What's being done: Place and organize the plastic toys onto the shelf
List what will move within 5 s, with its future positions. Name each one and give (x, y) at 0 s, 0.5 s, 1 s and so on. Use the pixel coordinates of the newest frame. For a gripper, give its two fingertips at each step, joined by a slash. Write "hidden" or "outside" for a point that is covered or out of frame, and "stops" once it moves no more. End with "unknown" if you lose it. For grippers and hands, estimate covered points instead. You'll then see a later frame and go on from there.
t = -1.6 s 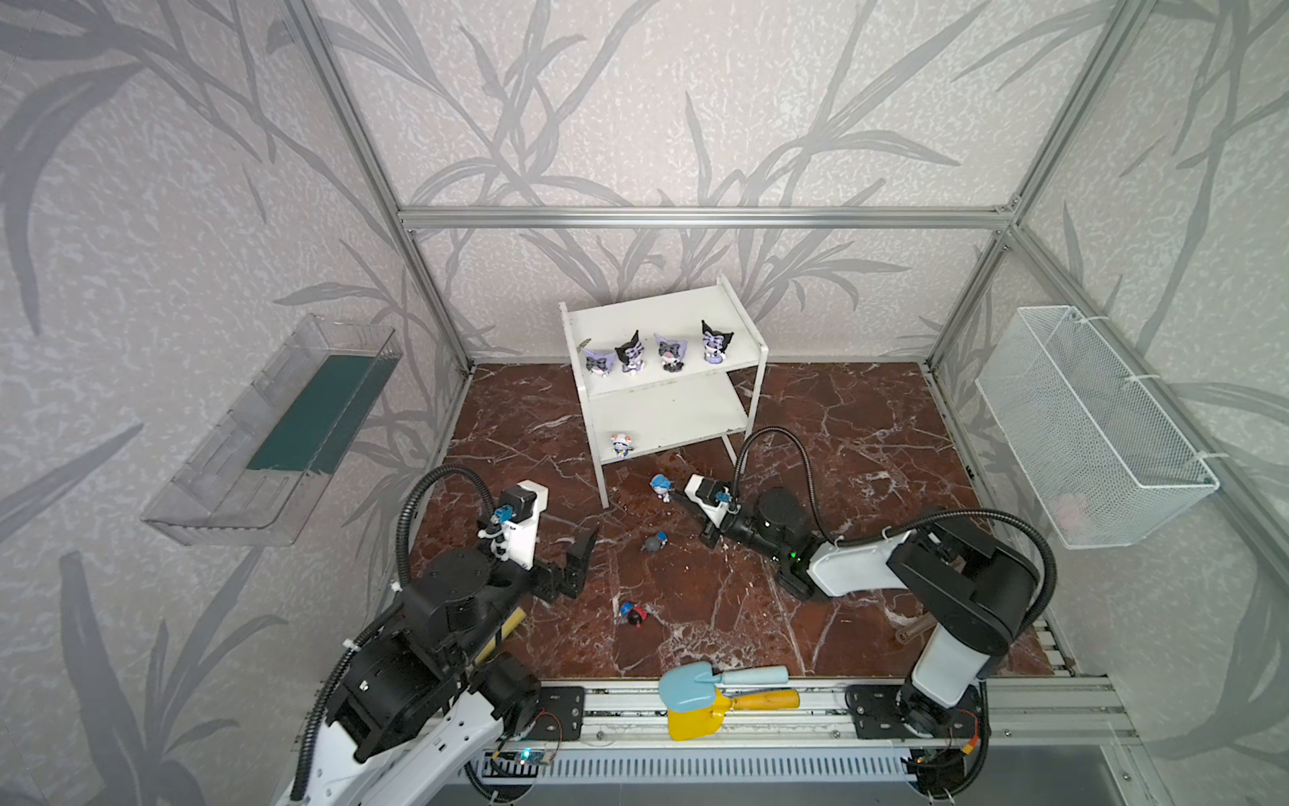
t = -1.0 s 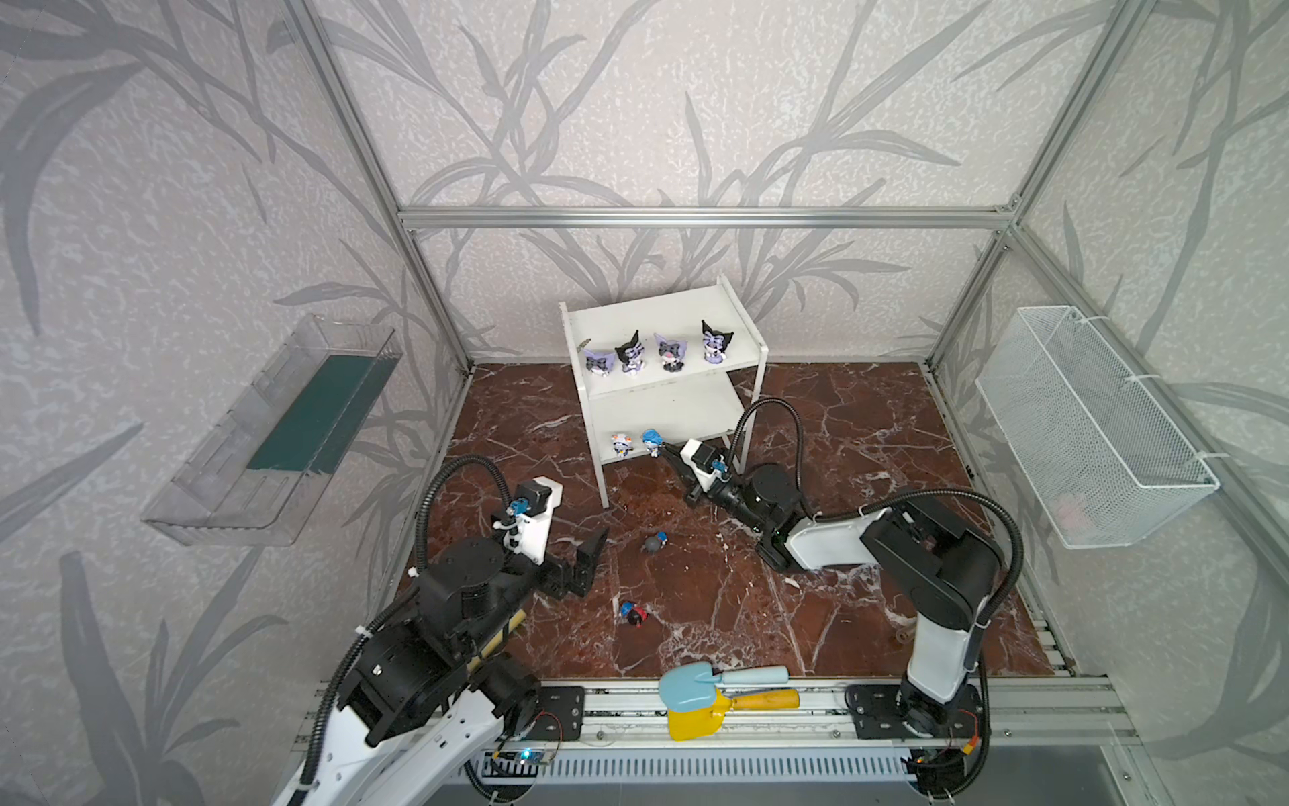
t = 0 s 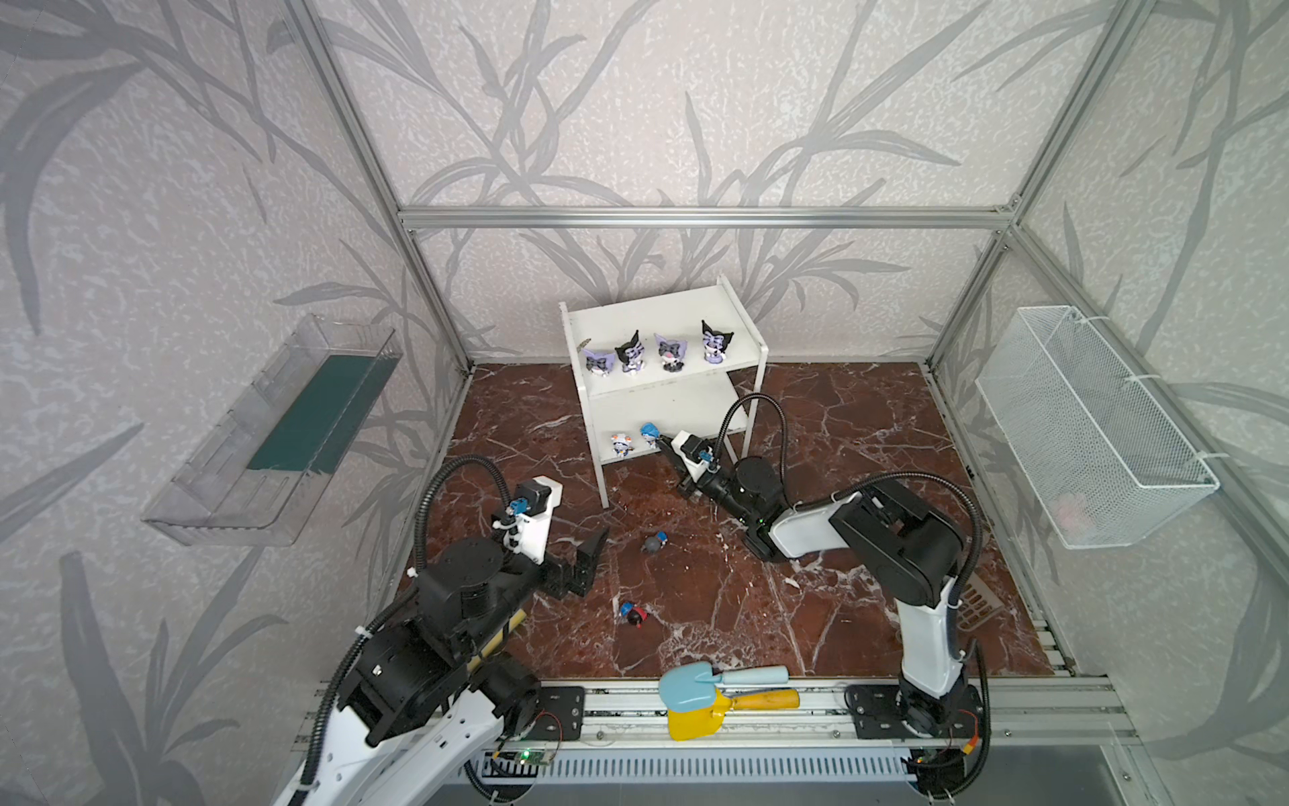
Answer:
right gripper: (651, 439)/(659, 435) (653, 439)/(661, 434) (656, 439)/(664, 434) (655, 440)/(667, 433) (664, 469)/(681, 461) (662, 534)/(676, 523) (652, 577)/(661, 560) (651, 568)/(658, 546) (648, 561)/(654, 538) (645, 556)/(653, 536) (648, 550)/(652, 538)

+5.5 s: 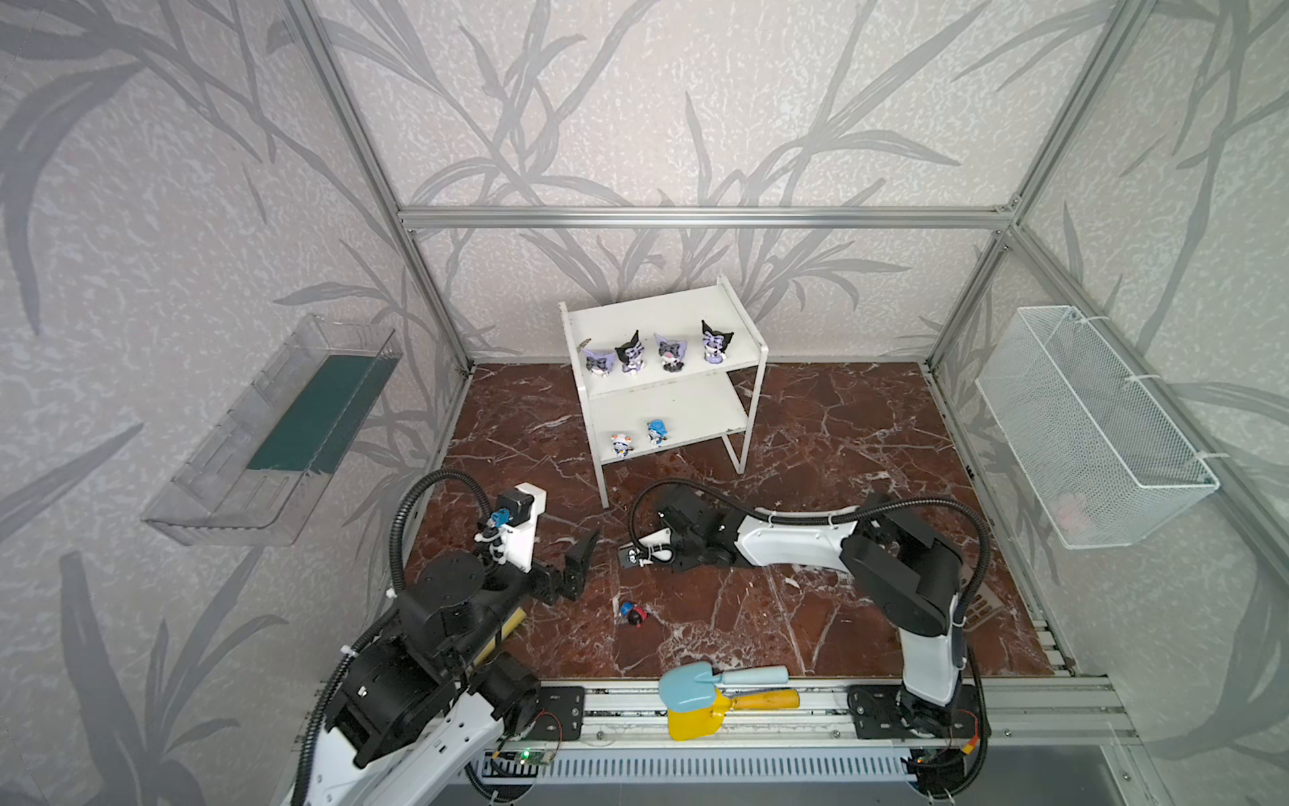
grey eared figurine: hidden hidden (694, 497) (683, 519) (668, 561) (664, 574) (662, 572) (658, 568) (657, 568) (654, 566) (644, 558)
left gripper: (598, 528)/(576, 540) (601, 528)/(577, 540) (620, 537)/(594, 544) (655, 556)/(623, 558) (663, 570)/(631, 564) (664, 566)/(639, 557) (662, 564)/(643, 549) (656, 560)/(648, 556) (656, 558)/(650, 556) (656, 556)/(650, 552) (645, 547)/(639, 544)
right gripper: (648, 552)/(652, 540) (680, 524)/(684, 514) (690, 506)/(698, 497) (679, 529)/(685, 519) (666, 571)/(670, 559) (663, 582)/(667, 570) (660, 580)/(664, 568) (658, 578)/(663, 566) (654, 580)/(662, 561) (650, 582)/(662, 557) (640, 573)/(653, 551)

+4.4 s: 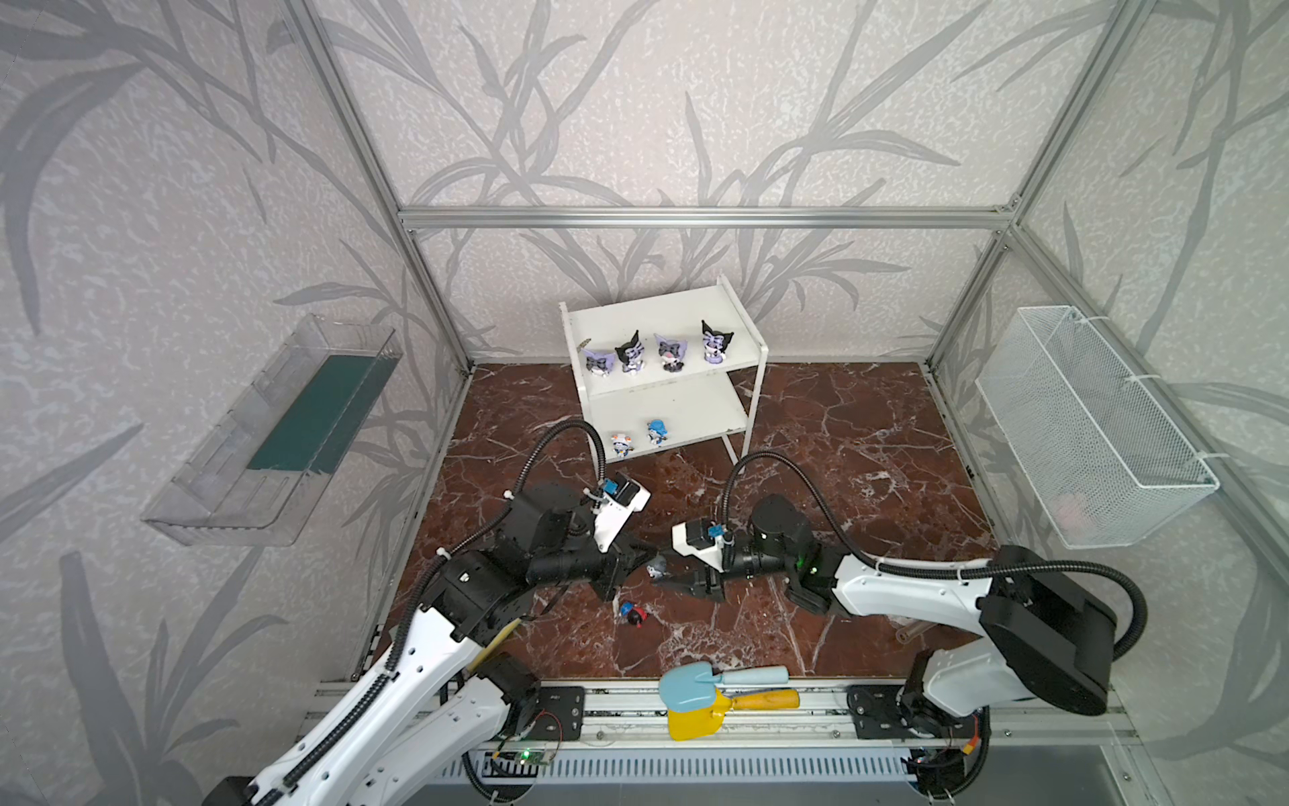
grey eared figurine: (657, 568) (647, 560) (636, 552) (632, 548) (630, 546) (628, 544) (630, 543) (673, 494) (688, 446) (684, 432) (683, 428)
left gripper: (659, 558)/(652, 554) (648, 549)/(642, 546) (637, 540)/(631, 538) (632, 538)/(626, 536) (630, 538)/(624, 536) (628, 539)/(622, 536) (631, 546)/(617, 534) (647, 540)/(619, 539) stops
right gripper: (652, 584)/(665, 558) (642, 575)/(655, 553) (632, 566)/(646, 547) (628, 560)/(641, 543) (626, 555)/(637, 540) (624, 550)/(632, 540) (626, 549)/(634, 541) (667, 501)/(677, 495) (680, 454)/(692, 448) (676, 439)/(688, 433) (675, 434)/(687, 429)

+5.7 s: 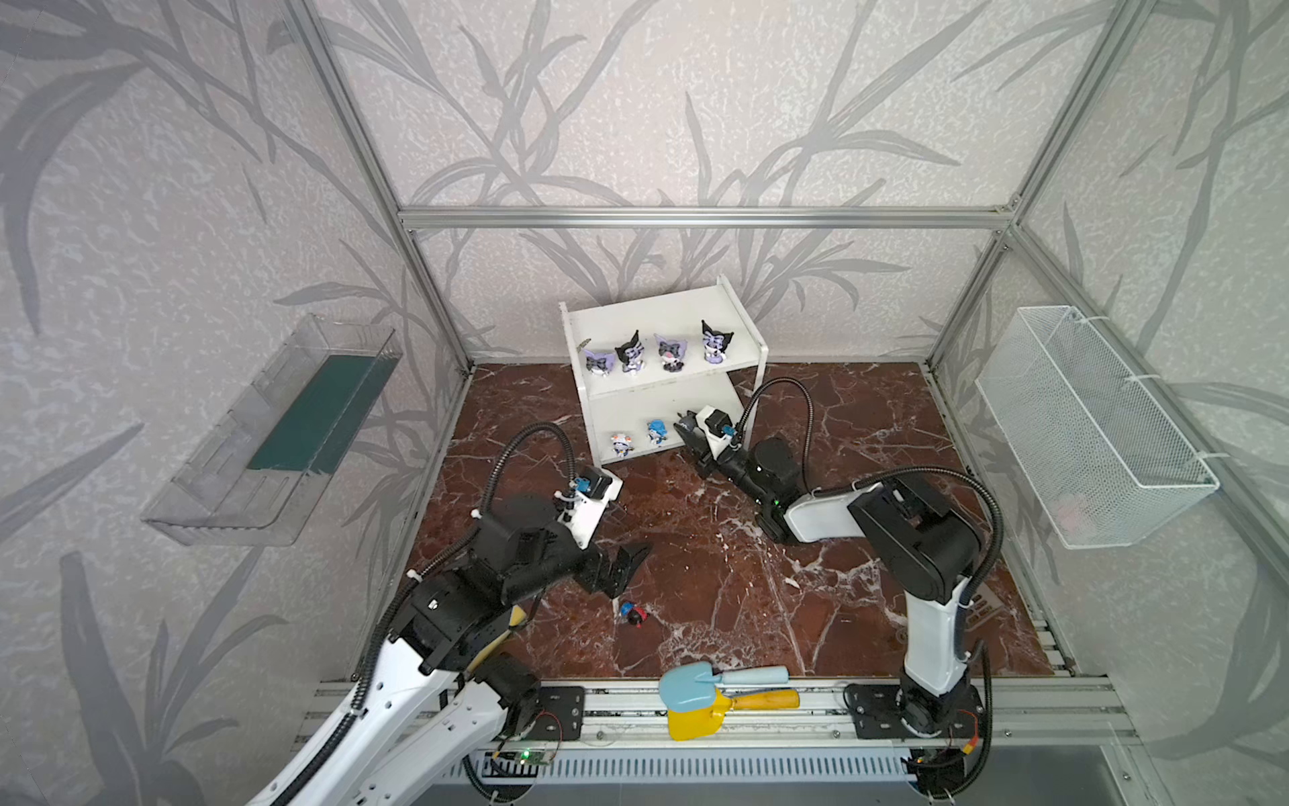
red and blue figurine: (630, 611) (630, 611) (630, 611) (630, 611) (630, 611) (630, 611) hidden hidden (672, 562) (720, 582) (733, 605)
left gripper: (652, 544)/(622, 544) (655, 542)/(622, 544) (652, 542)/(622, 544) (650, 544)/(622, 543) (641, 548)/(619, 541) (616, 548)/(611, 534) (612, 548)/(608, 534) (617, 550)/(613, 536) (646, 561)/(638, 545) (692, 597)/(669, 591) (719, 632)/(690, 625)
right gripper: (679, 427)/(691, 423) (675, 427)/(693, 421) (675, 431)/(699, 423) (677, 492)/(696, 479) (666, 582)/(677, 564) (633, 630)/(647, 609) (625, 621)/(635, 607) (639, 606)/(646, 597) (669, 569)/(676, 560) (719, 590)/(724, 579) (735, 613)/(737, 601)

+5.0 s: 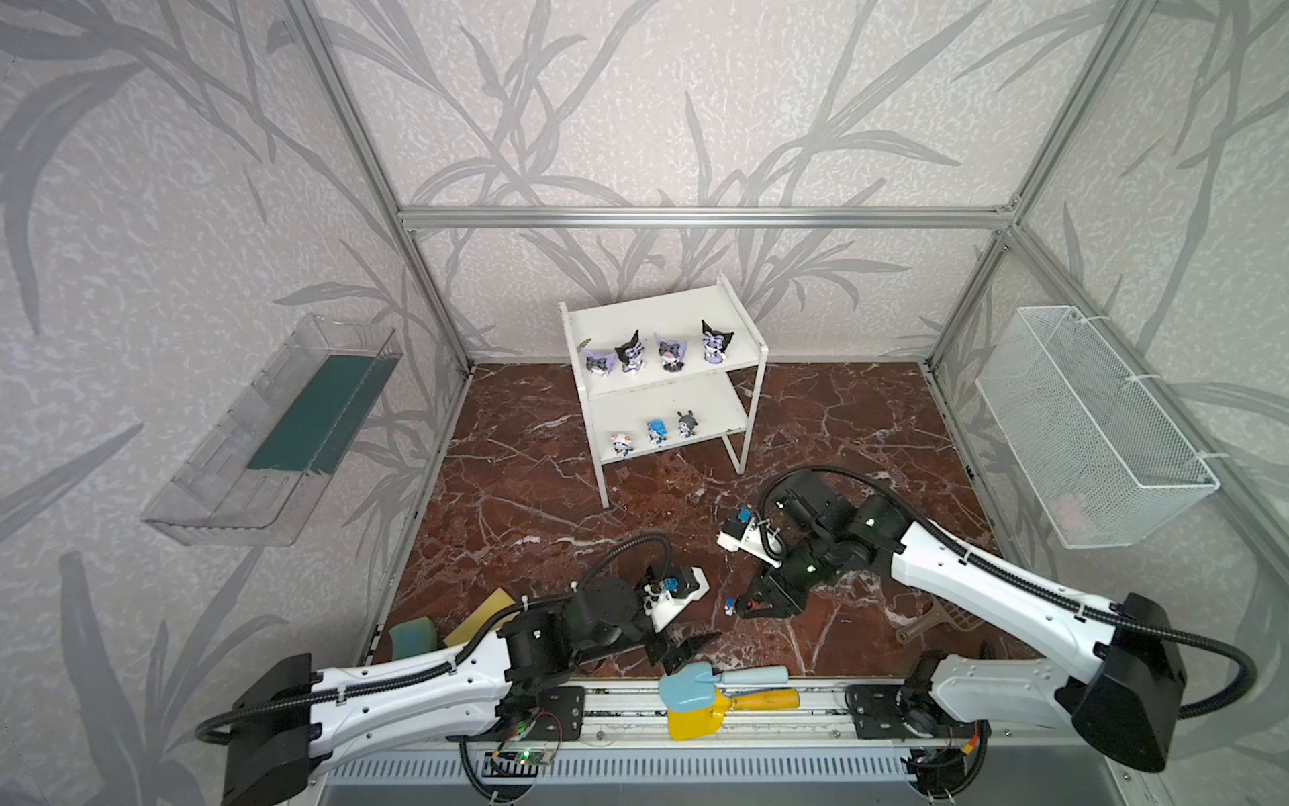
red and blue figurine: (733, 607) (725, 607) (721, 611) (721, 611) (717, 597) (715, 582) (713, 577) (711, 572) (709, 569) (709, 568) (709, 556)
left gripper: (721, 635)/(691, 627) (729, 639)/(705, 619) (725, 619)/(717, 613) (723, 617)/(717, 613) (719, 604)/(713, 598) (717, 592)/(709, 586) (714, 588)/(706, 582) (711, 584)/(703, 578) (709, 581)/(701, 575) (711, 584)/(697, 570) (711, 588)/(677, 574)
right gripper: (735, 615)/(737, 602) (725, 613)/(727, 600) (721, 617)/(723, 604) (731, 621)/(723, 594) (733, 616)/(727, 582) (723, 607)/(723, 564) (716, 599)/(715, 559) (710, 591)/(709, 554) (706, 586)/(707, 556) (703, 576)/(707, 564) (703, 562)/(709, 552)

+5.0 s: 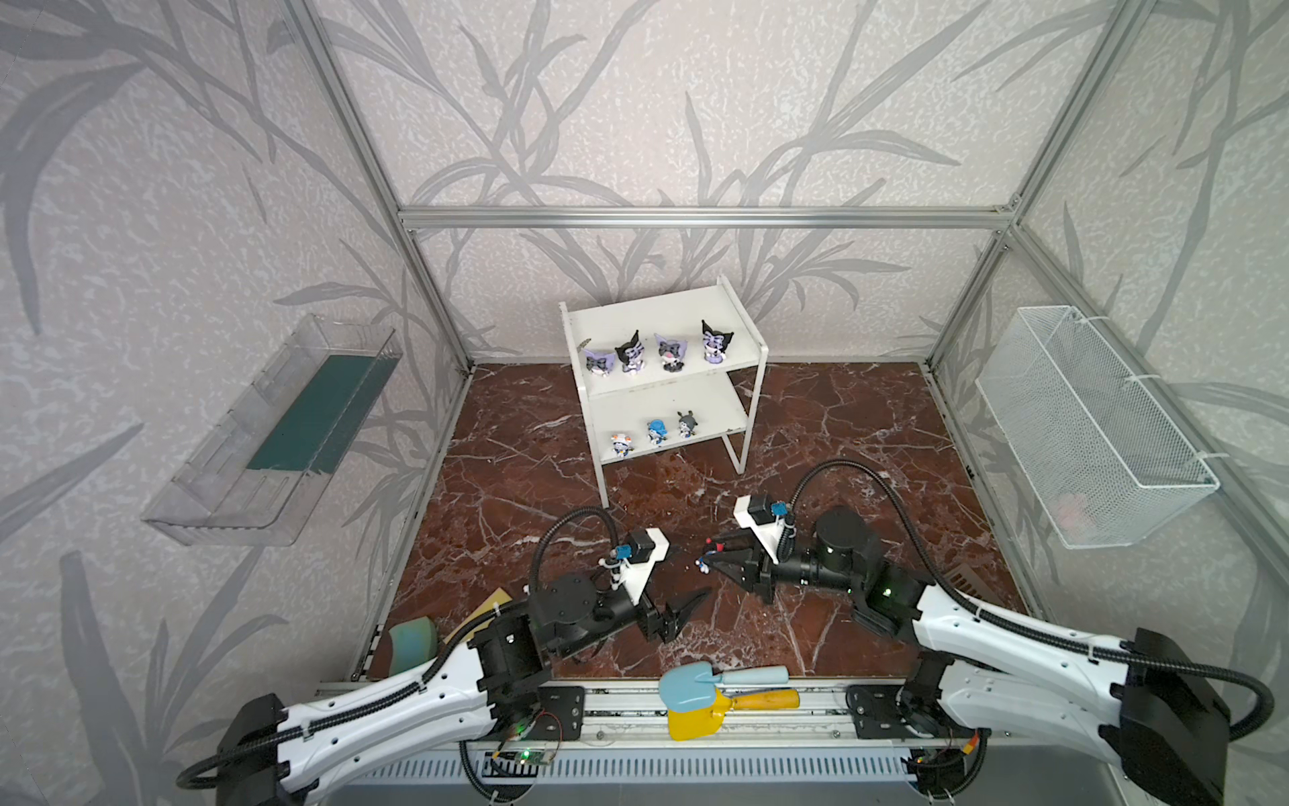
red and blue figurine: (709, 556) (717, 504) (715, 480) (715, 443) (719, 427) stops
left gripper: (711, 588)/(677, 574) (699, 550)/(667, 550) (679, 562)/(648, 558) stops
right gripper: (703, 562)/(709, 552) (707, 512)/(719, 502) (709, 482)/(721, 476) (711, 447)/(723, 441) (713, 431)/(725, 425) (709, 427)/(721, 423) (708, 426)/(722, 421) (709, 427)/(725, 420) (719, 435)/(737, 427) stops

